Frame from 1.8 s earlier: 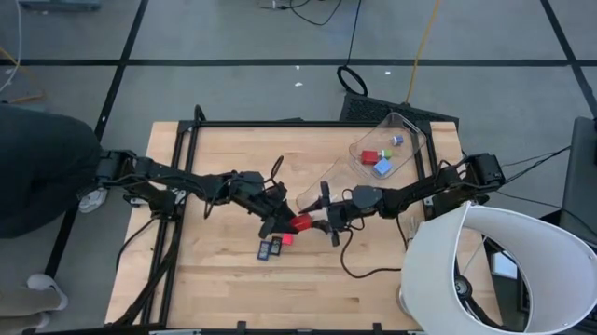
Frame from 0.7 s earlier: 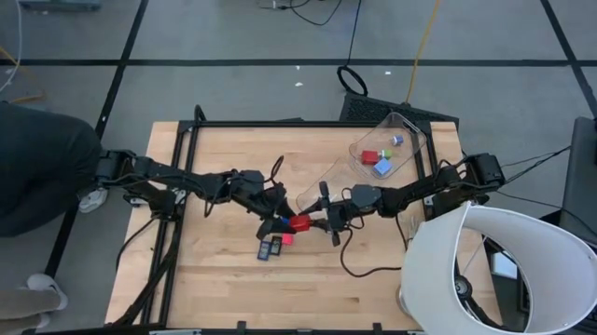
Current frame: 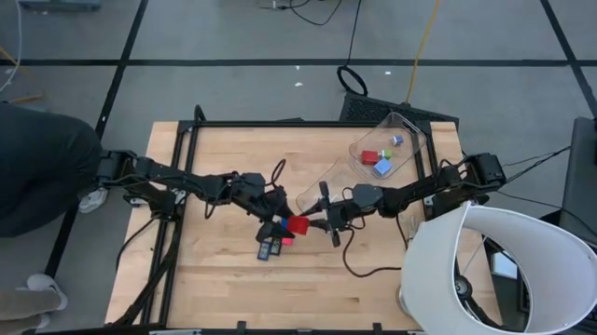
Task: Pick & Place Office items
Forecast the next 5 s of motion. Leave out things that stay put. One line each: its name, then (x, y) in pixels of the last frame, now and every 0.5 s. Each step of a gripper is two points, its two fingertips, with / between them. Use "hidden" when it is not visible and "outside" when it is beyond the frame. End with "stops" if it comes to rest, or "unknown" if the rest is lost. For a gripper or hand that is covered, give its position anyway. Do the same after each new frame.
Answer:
red charger plug: (298, 225) (297, 221) (298, 221) (298, 215) (297, 211) (289, 196) (285, 187) (281, 178) (292, 194) (264, 225) (228, 238)
blue rectangular block: (285, 221) (285, 221) (285, 221) (285, 221) (285, 221) (285, 221) (285, 221) (285, 221) (285, 221) (292, 225) (304, 232)
robot's left gripper: (299, 221)/(295, 235) (302, 215)/(298, 231) (303, 214)/(299, 230) (302, 215)/(300, 227) (301, 212)/(298, 224) (289, 184)/(291, 198) (280, 169)/(283, 182) (278, 167)/(282, 180) (280, 169)/(282, 178) (281, 176)/(282, 179) (244, 211)/(249, 225)
robot's right gripper: (301, 223)/(300, 217) (300, 220)/(300, 220) (300, 220)/(300, 220) (300, 221)/(300, 221) (300, 219)/(300, 219) (301, 188)/(301, 188) (301, 179)/(301, 175) (296, 181)/(297, 166) (279, 189)/(278, 176) (280, 192)/(280, 188) (284, 203)/(282, 197)

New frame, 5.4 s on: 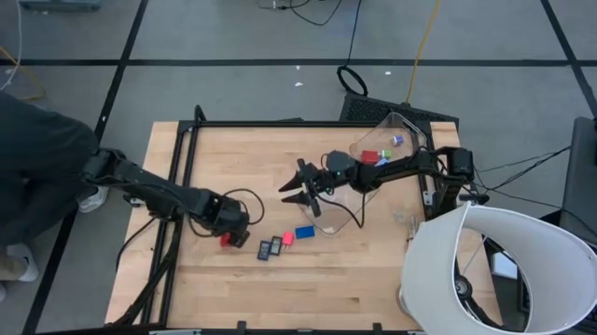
red charger plug: (228, 238) hidden hidden hidden hidden (274, 203) (281, 205) (286, 204) (290, 201) (293, 198) (320, 177)
robot's left gripper: (220, 231)/(235, 240) (215, 240)/(232, 247) (218, 242)/(235, 249) (226, 241)/(232, 245) (245, 205)/(250, 211) (273, 204)/(276, 211) (282, 207)/(283, 214) (284, 206)/(285, 213) (284, 205)/(285, 214) (275, 194)/(277, 207) (261, 182)/(264, 194)
robot's right gripper: (283, 200)/(281, 191) (283, 200)/(280, 191) (283, 200)/(280, 191) (284, 201)/(281, 192) (287, 196)/(285, 187) (287, 215)/(283, 200) (285, 215)/(282, 198) (285, 215)/(282, 203) (285, 213)/(283, 206) (289, 208)/(288, 201) (322, 180)/(322, 173)

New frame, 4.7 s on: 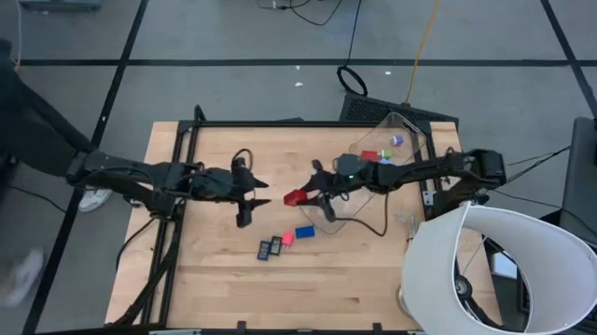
red charger plug: (295, 197) (337, 164) (365, 149) (384, 145) (394, 144) hidden (397, 153) stops
small green and white adapter: (384, 154) hidden hidden hidden (384, 154) hidden (382, 140) stops
robot's left gripper: (269, 186)/(271, 200) (262, 176)/(265, 188) (258, 146)/(264, 157) (259, 145)/(266, 156) (259, 145)/(265, 156) (259, 145)/(265, 155) (260, 145)/(265, 154) (260, 146)/(265, 153) (274, 182)/(275, 198) (283, 222)/(281, 240) (291, 232)/(287, 249)
robot's right gripper: (298, 202)/(297, 195) (337, 166)/(340, 160) (368, 147)/(373, 143) (385, 146)/(391, 143) (388, 146)/(398, 143) (361, 147)/(366, 140) (343, 190)/(343, 178) (331, 196)/(330, 184) stops

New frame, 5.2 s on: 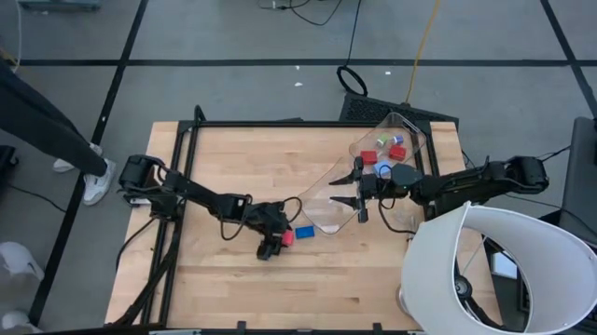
pink charger plug: (287, 238) (287, 238) (287, 236) (286, 234) (301, 223) (314, 213) (319, 206) (325, 199) (329, 198) stops
robot's left gripper: (291, 231)/(287, 247) (290, 229)/(286, 246) (289, 233)/(286, 242) (288, 229)/(285, 239) (293, 210)/(292, 220) (315, 207)/(314, 216) (322, 196)/(322, 205) (323, 191)/(323, 200) (327, 190)/(326, 199) (329, 192)/(329, 200) (330, 186)/(329, 202)

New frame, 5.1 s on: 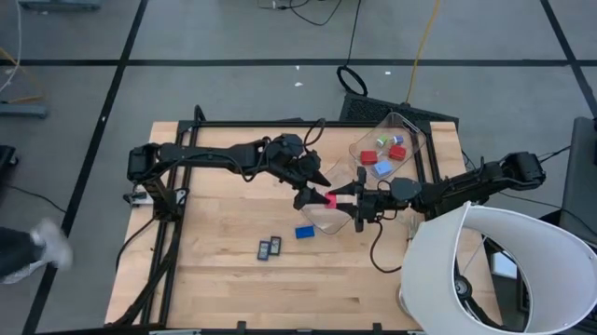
pink charger plug: (330, 200) (331, 197) (339, 180) (350, 163) (363, 151) (373, 146) (379, 145) (387, 150) stops
robot's left gripper: (329, 186)/(329, 202) (307, 157)/(308, 175) (276, 151)/(277, 173) (259, 157)/(263, 178) (260, 162)/(263, 182) (260, 161)/(263, 182) (260, 161)/(263, 182) (258, 158)/(263, 178) stops
robot's right gripper: (330, 203)/(330, 193) (330, 200)/(330, 191) (337, 186)/(339, 176) (350, 164)/(354, 156) (362, 155)/(367, 148) (371, 149)/(377, 143) (377, 146)/(384, 142) (387, 155)/(394, 151) stops

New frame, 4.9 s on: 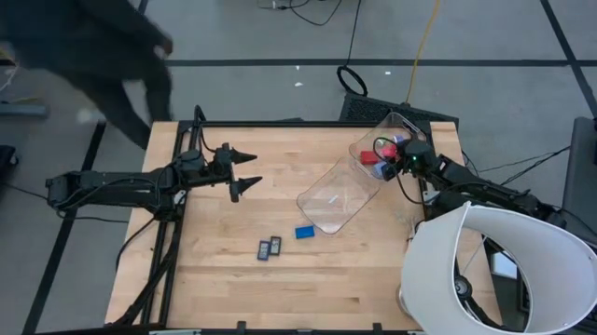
robot's left gripper: (258, 157)/(263, 177) (258, 158)/(263, 176) (257, 158)/(263, 174) (262, 183)/(260, 201) (258, 217)/(260, 240) (256, 237)/(268, 253) (244, 237)/(260, 249) (232, 242)/(250, 253) (231, 248)/(252, 252) (228, 250)/(249, 255) (230, 251)/(246, 254)

